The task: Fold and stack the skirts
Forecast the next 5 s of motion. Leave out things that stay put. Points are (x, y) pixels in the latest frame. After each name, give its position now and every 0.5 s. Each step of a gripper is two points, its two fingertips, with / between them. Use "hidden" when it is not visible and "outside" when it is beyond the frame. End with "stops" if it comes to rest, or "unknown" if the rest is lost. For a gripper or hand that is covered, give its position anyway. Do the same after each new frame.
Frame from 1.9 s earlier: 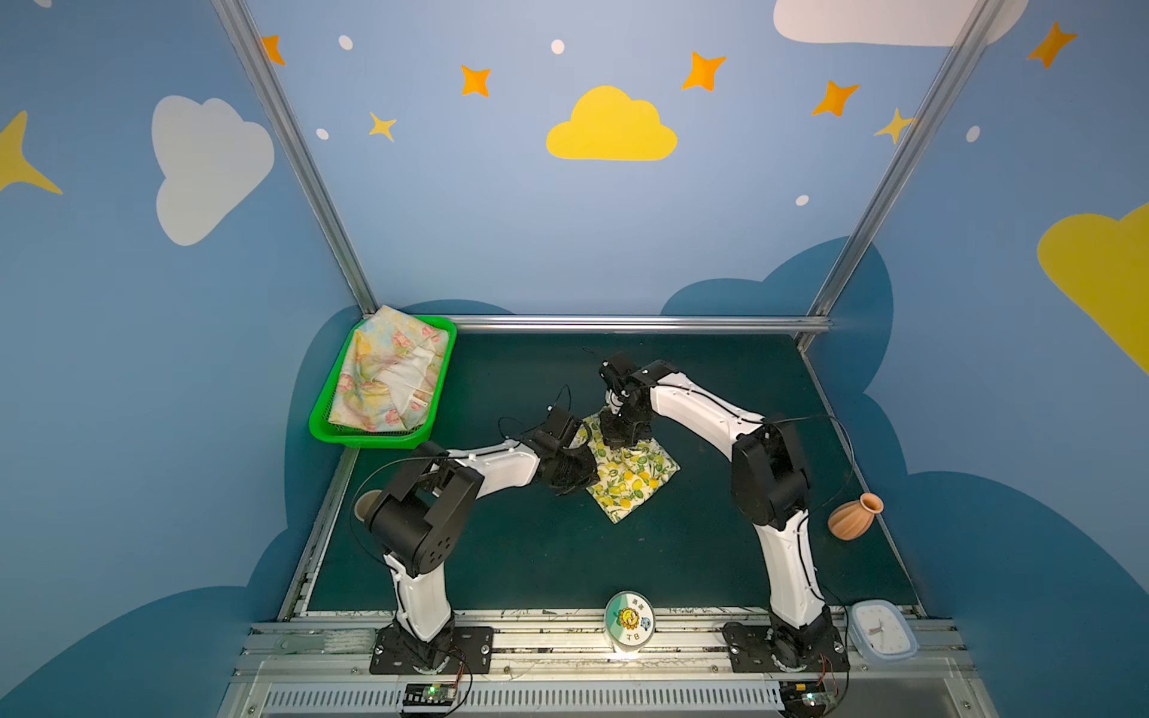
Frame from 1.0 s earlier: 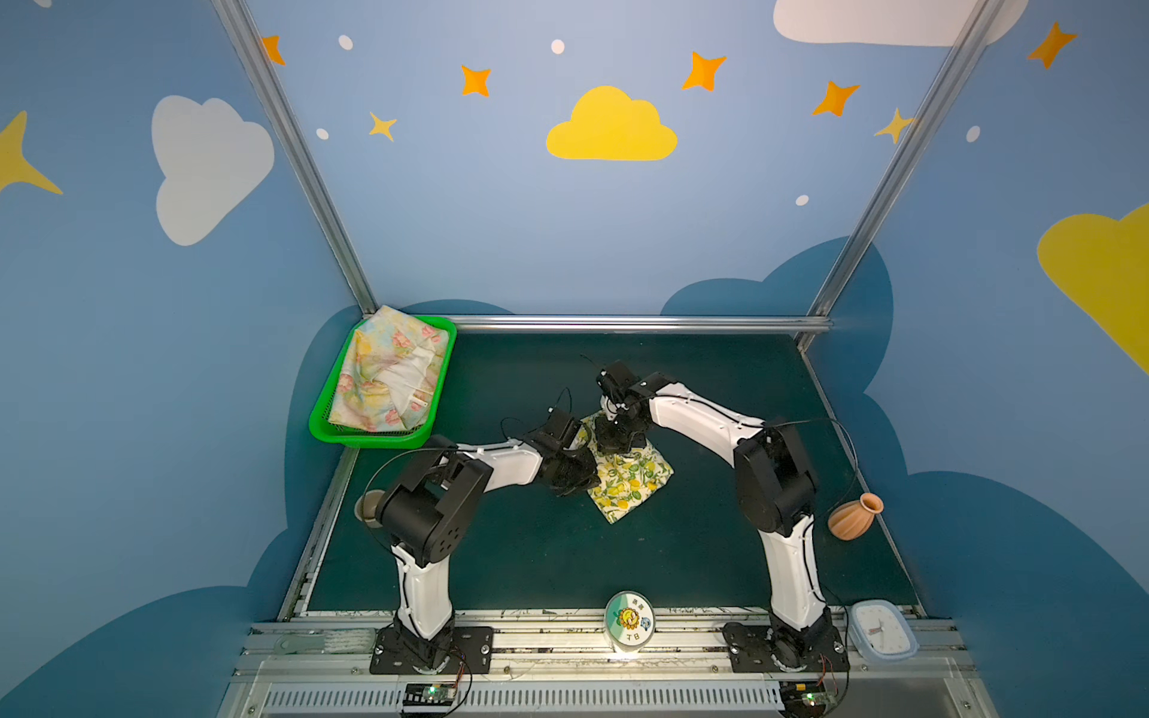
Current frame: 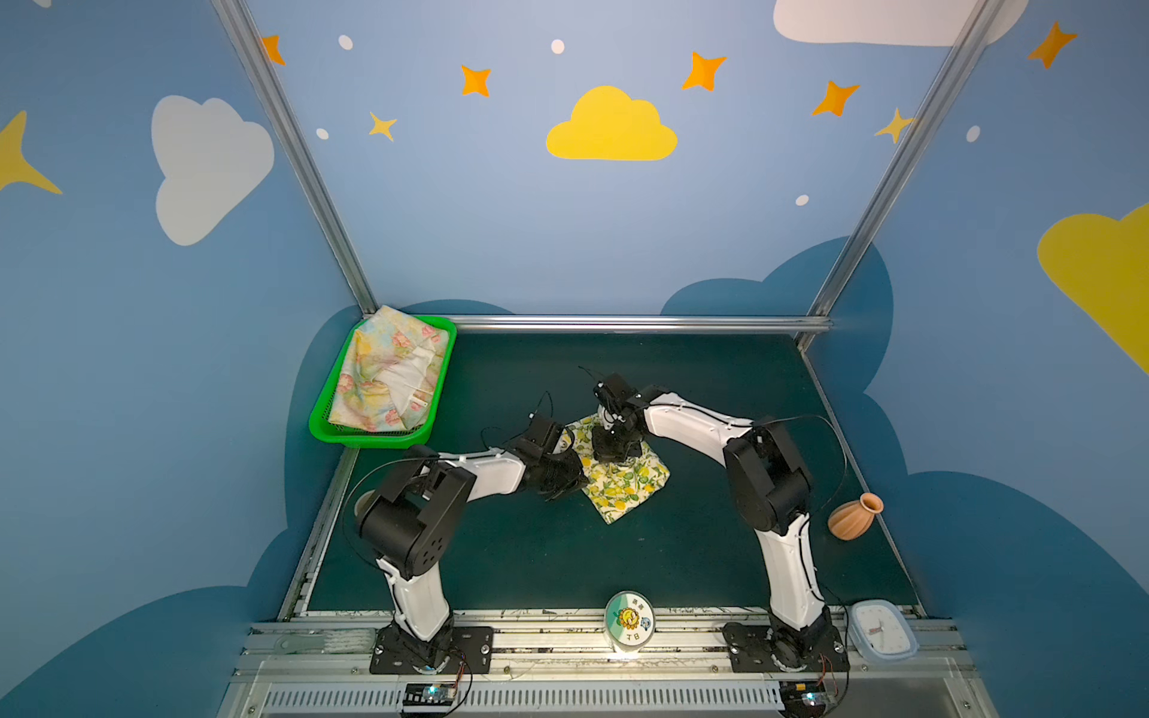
robot's left gripper: (588, 483)/(589, 482) (572, 464)/(573, 462) (562, 456)/(564, 455) (583, 425)/(585, 423) (592, 436)/(593, 435) (585, 434)/(586, 433) (598, 426)/(600, 425) (602, 442)/(603, 441) (606, 439)/(607, 438) (602, 421)/(604, 420) (599, 456)/(600, 455)
robot's right gripper: (598, 460)/(599, 460) (589, 461)/(603, 462) (582, 455)/(600, 457) (599, 462)/(599, 462) (603, 488)/(603, 488) (603, 496)/(603, 496) (621, 451)/(622, 451) (648, 432)/(648, 432) (645, 473)/(645, 473) (617, 479)/(617, 479) (630, 415)/(630, 415)

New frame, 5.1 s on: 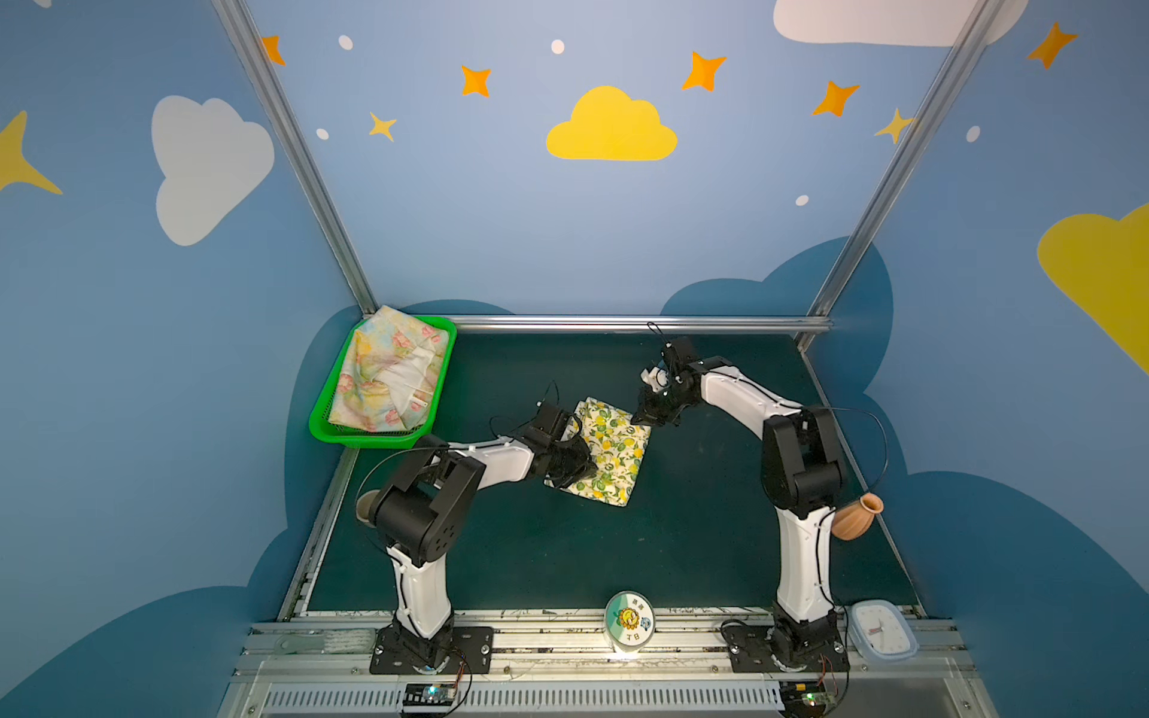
yellow-green lemon print skirt: (600, 452) (601, 455) (592, 461) (592, 461) (592, 461) (592, 461) (592, 461) (592, 461) (592, 461) (635, 446) (686, 426)
robot's left gripper: (596, 469)/(598, 468) (587, 467)/(588, 466) (565, 447)/(566, 446) (573, 455)/(574, 455) (564, 461)/(565, 460) (585, 444)/(587, 443) (615, 458)/(617, 458) (620, 461)/(621, 460) (620, 460)/(621, 459) (588, 431)/(589, 430) (570, 445)/(572, 444)
robot's right gripper: (631, 421)/(631, 421) (639, 450)/(639, 450) (622, 480)/(622, 480) (621, 449)/(622, 449) (635, 458)/(635, 458) (639, 440)/(652, 447) (635, 450)/(651, 459) (627, 455)/(641, 462) (633, 460)/(633, 460) (663, 441)/(663, 441) (724, 416)/(724, 416)

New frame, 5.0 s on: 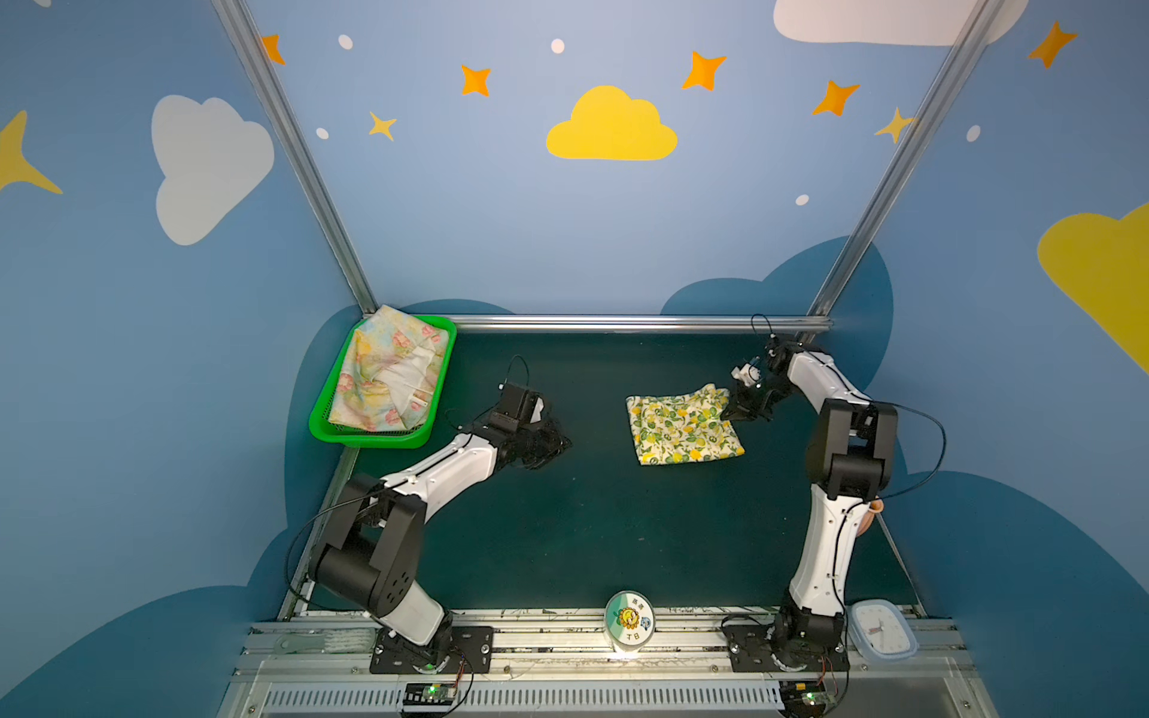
yellow-green lemon print skirt: (684, 427) (715, 411) (724, 407) (729, 404) stops
robot's left gripper: (571, 446)/(573, 445) (560, 448)/(564, 446) (560, 448)/(564, 446) (561, 451)/(564, 449) (561, 449)/(564, 447) (491, 412)/(510, 396) (380, 400)/(395, 378) (367, 383)/(380, 363) (373, 372)/(387, 353) (374, 390)/(389, 370) (371, 380)/(384, 360)
robot's right gripper: (721, 417)/(721, 418) (753, 403)/(753, 403) (762, 400)/(762, 400) (767, 395)/(768, 395) (776, 379)/(790, 385) (704, 362)/(719, 364) (637, 386)/(652, 387) (633, 380)/(646, 381) stops

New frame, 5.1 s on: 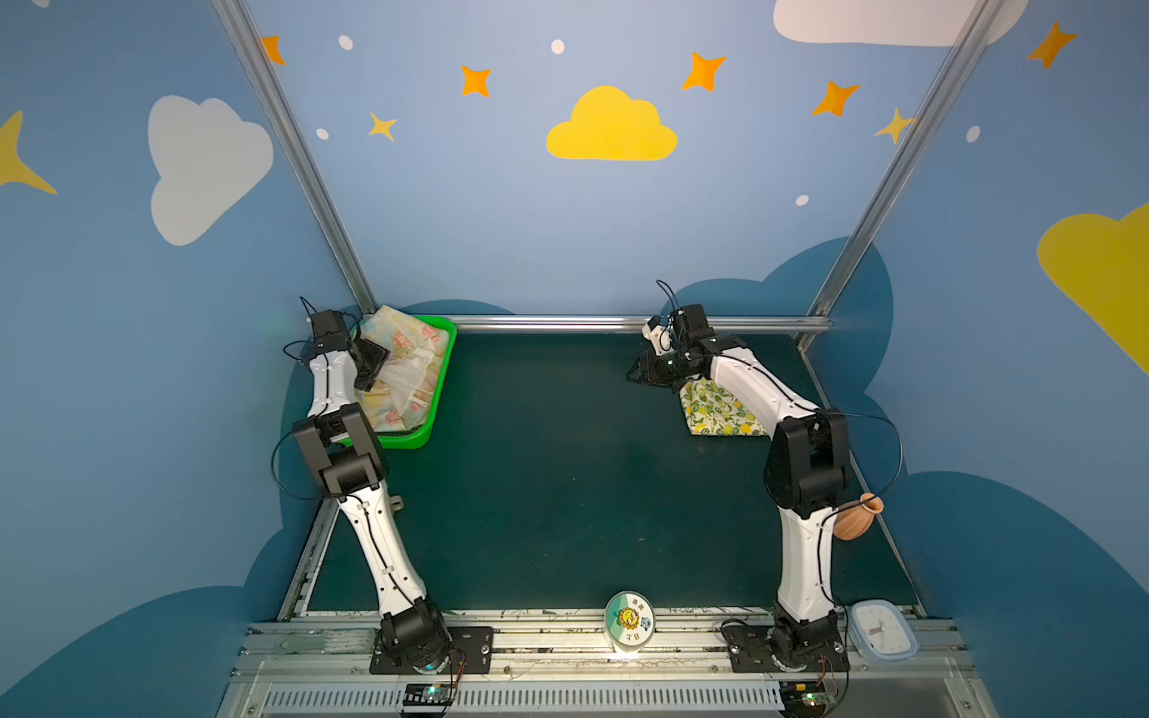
pastel floral skirt: (388, 373) (390, 371) (395, 361) (408, 327) (466, 315) (544, 333) (567, 345) (576, 354) (567, 352) (571, 382) (579, 383)
robot's left gripper: (371, 376)/(384, 356) (382, 366)/(383, 363) (387, 336)/(387, 336) (385, 223)/(385, 223) (432, 173)/(432, 173) (535, 206)/(535, 206) (581, 260)/(581, 260) (580, 258)/(580, 258) (572, 255)/(573, 255) (491, 276)/(491, 276) (500, 311)/(500, 310)
robot's right gripper: (626, 376)/(638, 377) (622, 376)/(634, 377) (620, 374)/(632, 375) (637, 371)/(650, 371) (650, 385)/(662, 384) (645, 395)/(658, 393) (629, 421)/(649, 415) (615, 418)/(640, 411) (612, 400)/(612, 400) (661, 369)/(661, 369) (666, 352)/(667, 352)

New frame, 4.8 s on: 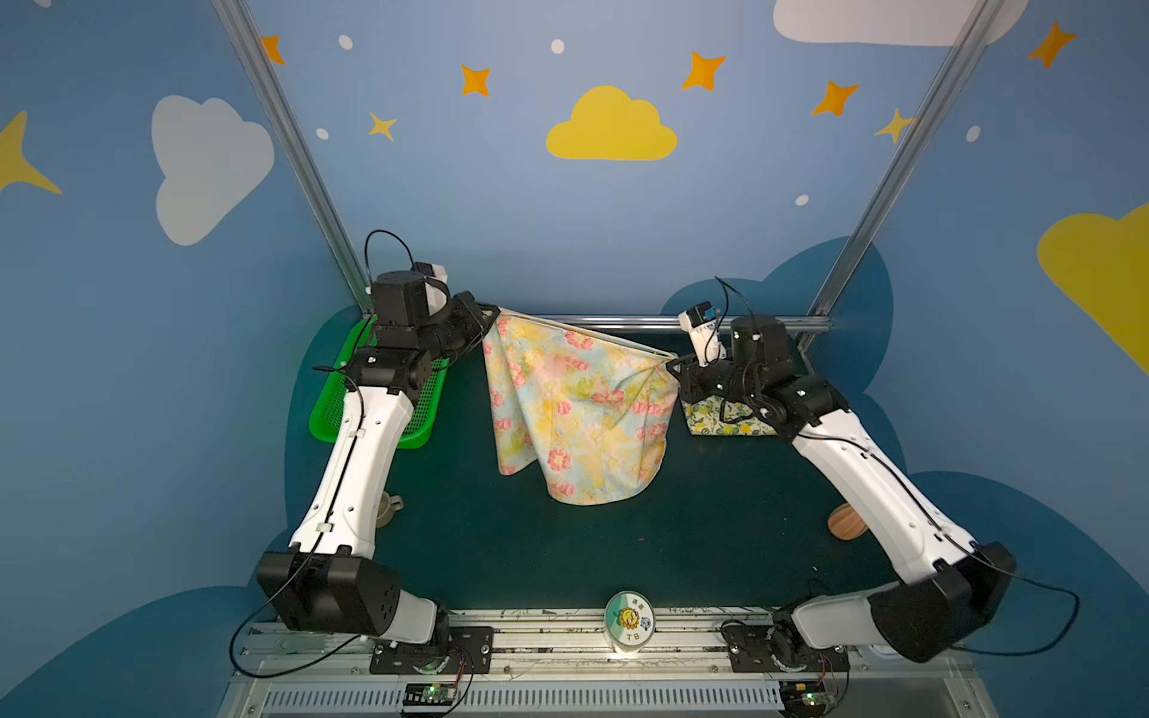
pastel floral skirt: (578, 406) (580, 348) (576, 402) (563, 435) (558, 454) stops
robot's left gripper: (495, 310)/(495, 310) (502, 291)/(502, 291) (507, 433)/(507, 433) (477, 483)/(486, 475) (479, 473)/(495, 460) (561, 453)/(577, 445) (635, 448)/(649, 442) (636, 465)/(649, 460) (635, 472)/(647, 468) stops
robot's right gripper: (671, 362)/(671, 362) (673, 324)/(674, 324) (654, 454)/(655, 454) (629, 490)/(629, 490) (633, 448)/(649, 449) (652, 412)/(665, 418) (642, 403)/(655, 408) (643, 407)/(652, 409) (650, 401)/(650, 401) (653, 383)/(656, 383) (651, 377)/(662, 375)

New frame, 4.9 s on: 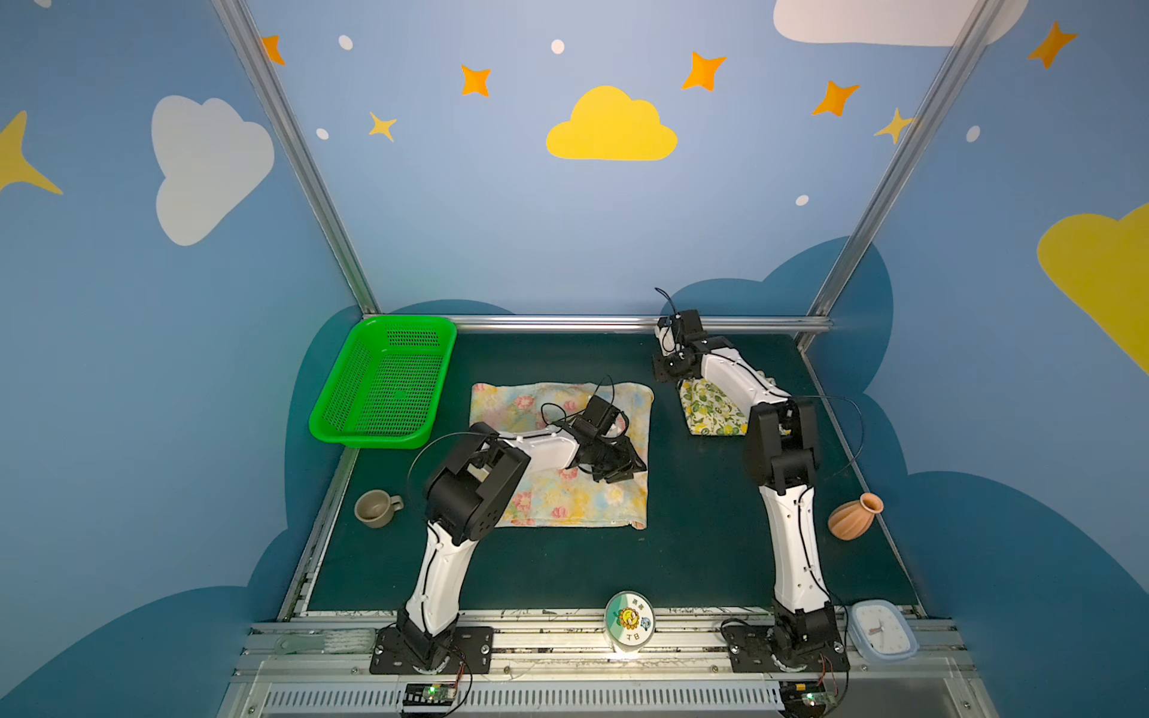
robot's left gripper: (634, 475)/(646, 471) (634, 475)/(646, 471) (634, 475)/(646, 471) (634, 475)/(646, 471) (634, 475)/(646, 471) (634, 476)/(646, 472) (634, 476)/(645, 472) (625, 475)/(637, 470) (503, 484)/(522, 465) (464, 502)/(481, 477) (470, 495)/(485, 475)
robot's right gripper: (652, 371)/(662, 369) (652, 393)/(660, 392) (653, 385)/(659, 385) (651, 390)/(658, 390) (650, 393)/(650, 393) (652, 385)/(652, 385) (654, 364)/(654, 364) (662, 343)/(674, 340) (631, 416)/(648, 415) (624, 475)/(641, 478) (625, 491)/(641, 496)

